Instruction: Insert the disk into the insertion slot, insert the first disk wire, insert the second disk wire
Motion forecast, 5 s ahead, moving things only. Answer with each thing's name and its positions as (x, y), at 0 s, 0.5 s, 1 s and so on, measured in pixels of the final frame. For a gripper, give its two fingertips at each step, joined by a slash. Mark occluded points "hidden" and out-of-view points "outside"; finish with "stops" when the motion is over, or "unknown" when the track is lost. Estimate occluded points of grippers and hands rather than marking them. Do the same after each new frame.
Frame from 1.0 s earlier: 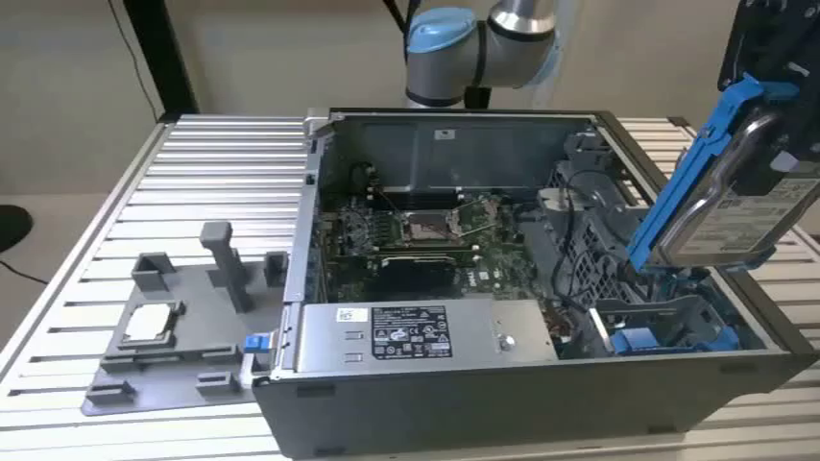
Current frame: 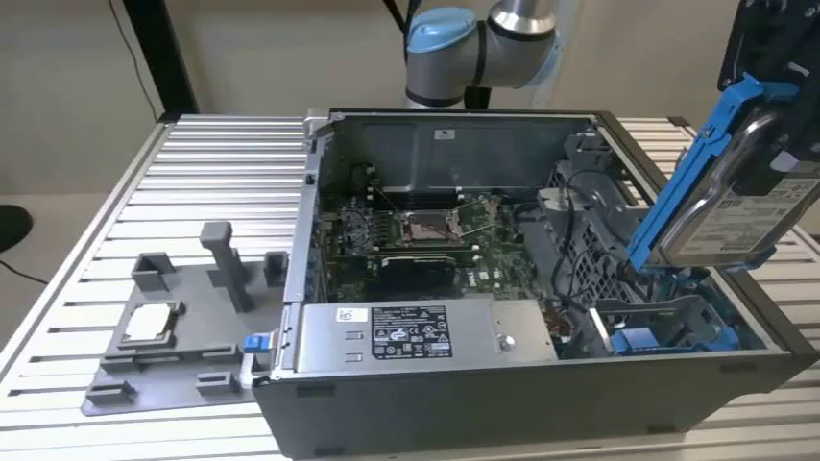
hard disk in blue caddy: (755, 182) (754, 188) (753, 195) (753, 201) (752, 207) (745, 217) (737, 226) (730, 234) (720, 241) (714, 246) (710, 251)
gripper: (735, 176)/(735, 176) (736, 176)/(736, 176) (739, 186)/(739, 186) (740, 200)/(740, 200) (740, 201)/(740, 201) (733, 208)/(733, 208) (725, 218)/(725, 218) (717, 227)/(717, 227) (707, 233)/(707, 233) (702, 236)/(702, 236) (698, 241)/(698, 241)

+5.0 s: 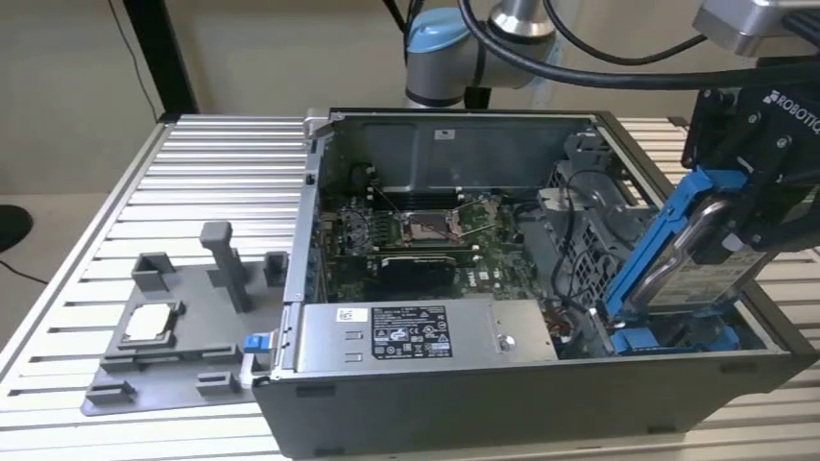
hard disk in blue caddy: (710, 251) (707, 255) (704, 258) (701, 262) (698, 266) (695, 269) (693, 271) (658, 315) (637, 341) stops
gripper: (698, 241)/(698, 241) (694, 246)/(694, 246) (691, 248)/(691, 248) (689, 251)/(689, 251) (686, 255)/(686, 255) (682, 260)/(682, 260) (680, 262)/(680, 262) (665, 225)/(711, 289) (660, 214)/(719, 297) stops

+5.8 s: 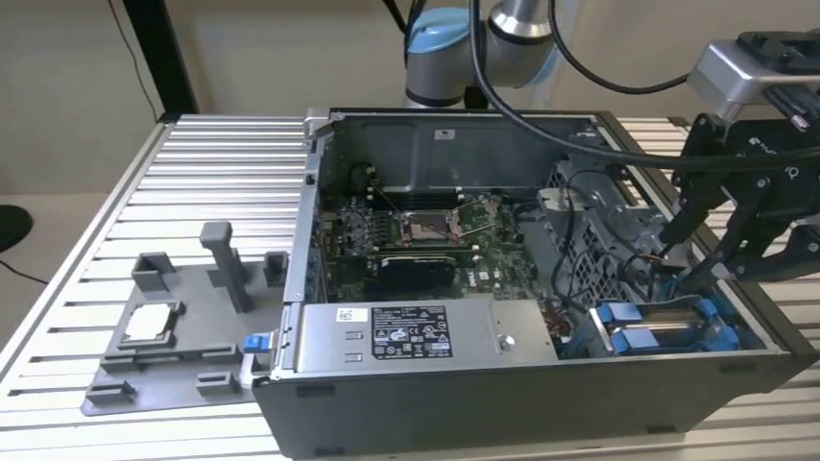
gripper: (670, 211)/(723, 294) (673, 214)/(721, 296) (674, 218)/(718, 299) (670, 217)/(712, 297) (669, 216)/(708, 295) (670, 216)/(709, 295) (668, 218)/(706, 296) (666, 220)/(702, 298) (674, 264)/(674, 264) stops

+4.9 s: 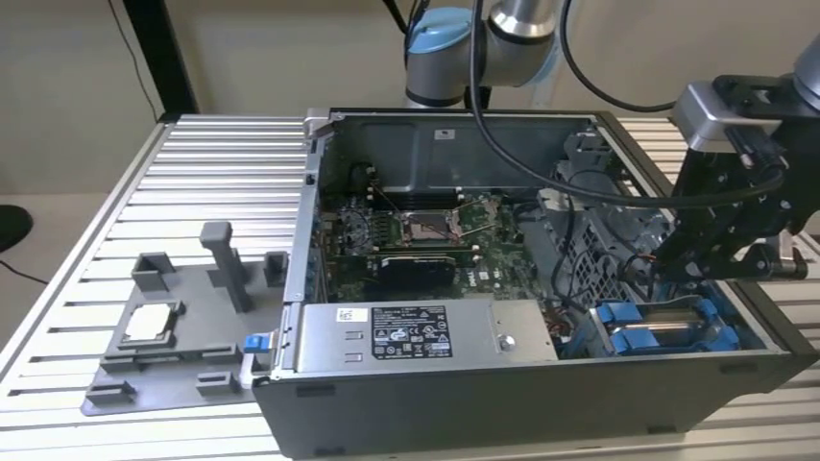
multicolored disk wire with black connector: (653, 261) (653, 261) (652, 261) (651, 260) (652, 261) (654, 264) (656, 268) (659, 272) (661, 276) (663, 279) (664, 282)
gripper: (673, 264)/(673, 264) (672, 262)/(672, 262) (671, 260)/(671, 260) (671, 259)/(671, 259) (671, 260)/(671, 260) (674, 265)/(674, 265) (677, 270)/(677, 270) (682, 274)/(682, 274) (684, 280)/(684, 280) (683, 287)/(683, 287) (685, 288)/(685, 288)

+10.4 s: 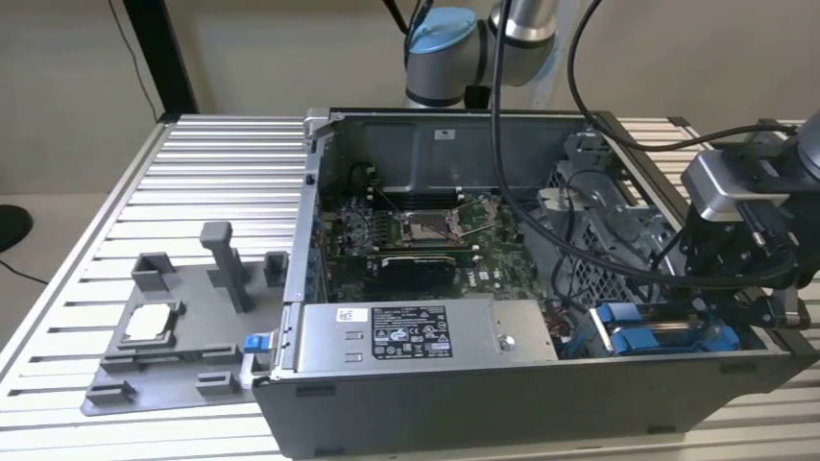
gripper: (681, 301)/(681, 301) (681, 301)/(681, 301) (671, 257)/(709, 338) (676, 249)/(715, 331) (683, 238)/(724, 321) (684, 235)/(726, 318) (699, 234)/(742, 316) (707, 234)/(751, 315) (706, 231)/(750, 311) (709, 227)/(754, 307) (720, 272)/(720, 272)

